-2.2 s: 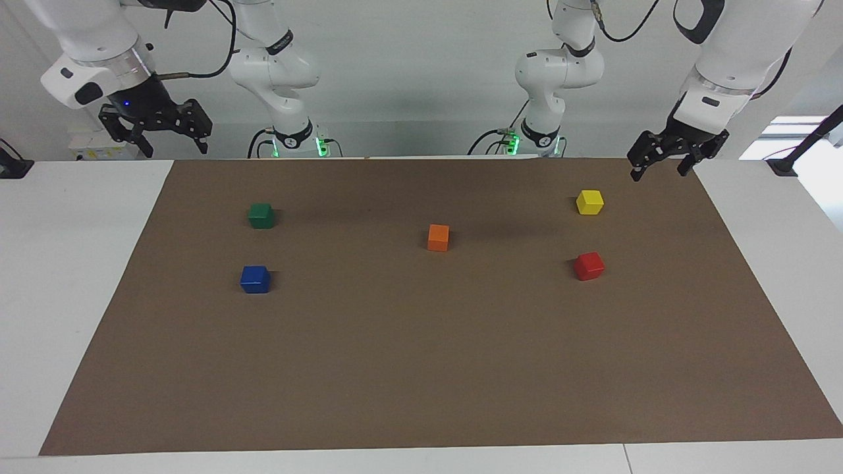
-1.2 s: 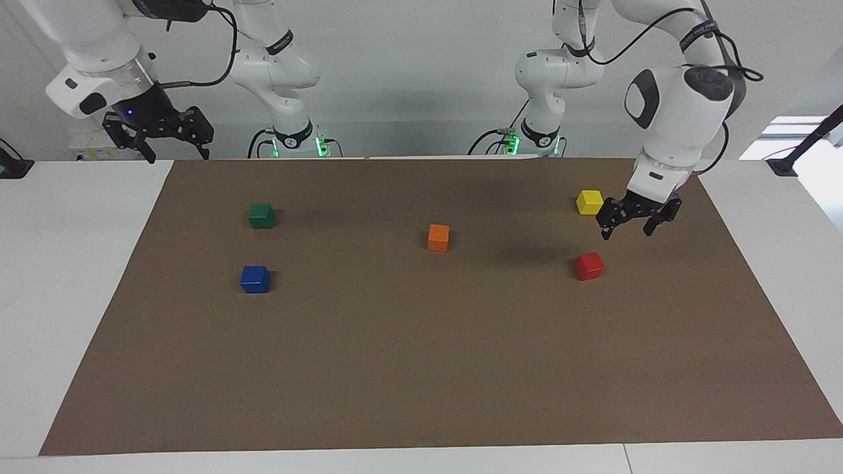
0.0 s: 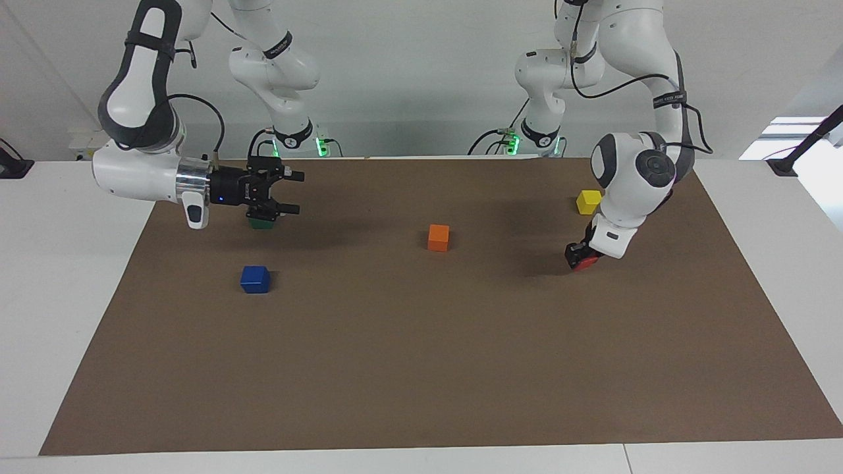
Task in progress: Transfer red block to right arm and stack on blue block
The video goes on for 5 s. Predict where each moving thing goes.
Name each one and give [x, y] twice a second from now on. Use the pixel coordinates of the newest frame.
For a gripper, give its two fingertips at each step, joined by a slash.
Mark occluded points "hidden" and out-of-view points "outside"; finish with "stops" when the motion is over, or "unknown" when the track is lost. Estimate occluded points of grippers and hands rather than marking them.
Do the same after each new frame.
red block: [585, 257] [500, 188] [430, 155] [413, 164] [409, 166] [408, 166] [408, 166] [408, 166] [408, 166] [409, 167] [398, 156]
robot's left gripper: [573, 266]/[591, 261] [504, 191]/[517, 182] [424, 169]/[433, 156] [415, 180]/[418, 166] [411, 181]/[411, 167] [411, 180]/[411, 166] [411, 180]/[411, 166] [412, 180]/[411, 166] [413, 181]/[412, 163] [456, 189]/[448, 163] [571, 226]/[565, 206]
robot's right gripper: [297, 211]/[303, 181] [322, 203]/[313, 172] [373, 196]/[355, 169] [391, 186]/[371, 156] [395, 183]/[372, 152] [407, 184]/[384, 153] [427, 183]/[403, 151] [425, 177]/[409, 155] [425, 177]/[410, 156] [425, 177]/[410, 156] [412, 173]/[402, 149]

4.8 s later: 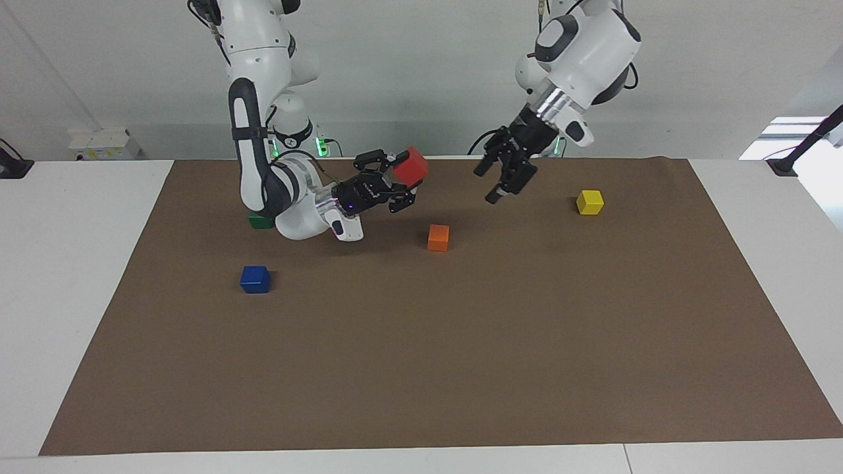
red block: [410, 167] [372, 134] [301, 154] [269, 197] [256, 241] [250, 260] [249, 265] stops
robot's left gripper: [541, 217]/[529, 195] [592, 226]/[611, 206] [634, 203]/[671, 185] [657, 181]/[701, 165] [652, 180]/[694, 171] [633, 174]/[678, 170] stops
robot's right gripper: [421, 178]/[408, 156] [377, 142]/[379, 116] [300, 166]/[321, 151] [255, 209]/[282, 205] [241, 260]/[267, 261] [238, 271]/[263, 273] [237, 275]/[262, 277] [235, 275]/[260, 277] [225, 272]/[264, 277] [202, 259]/[246, 262] [174, 195]/[223, 193]

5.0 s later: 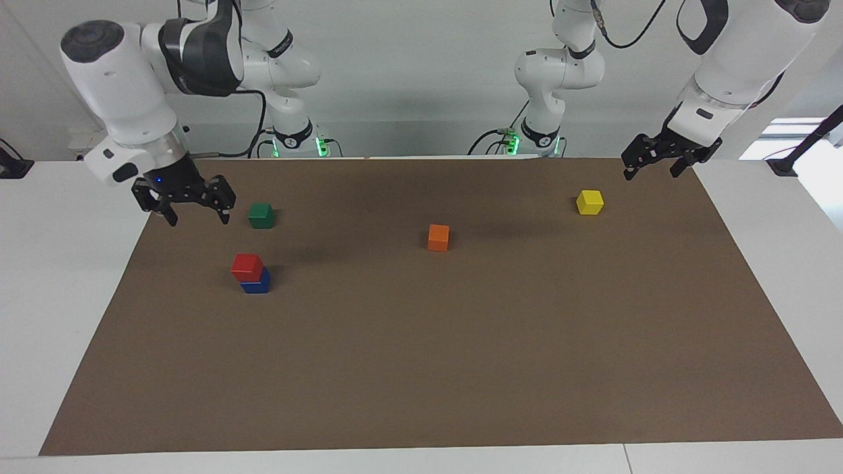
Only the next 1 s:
robot's right gripper: [173, 188]/[223, 187] [175, 165]/[223, 162] [168, 173]/[217, 171]

